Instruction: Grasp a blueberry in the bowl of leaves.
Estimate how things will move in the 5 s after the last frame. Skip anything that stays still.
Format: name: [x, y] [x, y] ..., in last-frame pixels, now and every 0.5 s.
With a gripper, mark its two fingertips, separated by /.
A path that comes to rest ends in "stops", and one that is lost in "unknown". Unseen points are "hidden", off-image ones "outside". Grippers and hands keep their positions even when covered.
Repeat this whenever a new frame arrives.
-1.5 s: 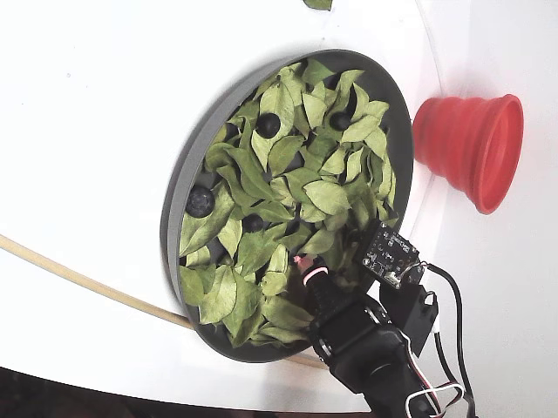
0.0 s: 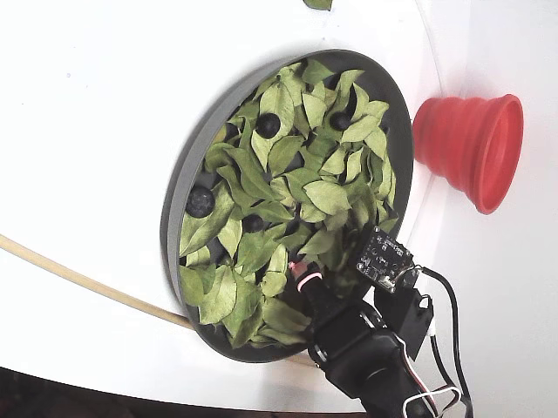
gripper: [314, 284]/[307, 276] [333, 279]/[327, 271] [331, 279]/[325, 272] [323, 269]/[316, 262] [315, 259]/[308, 252] [311, 251]/[304, 243] [297, 251]/[289, 244] [276, 252]/[268, 245] [274, 242]/[266, 235] [264, 233]/[256, 225] [262, 231]/[254, 222]

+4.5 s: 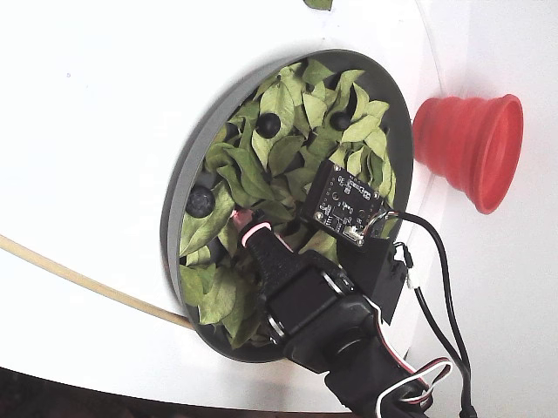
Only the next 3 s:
dark blueberry: [253, 224] hidden [251, 217] [253, 214] [263, 222] [274, 230] [284, 238]
gripper: [264, 233]/[256, 225] [262, 231]/[254, 222] [260, 231]/[253, 224] [264, 230]/[261, 227] [267, 236]/[265, 235] [282, 238]/[281, 237] [294, 247]/[292, 246]

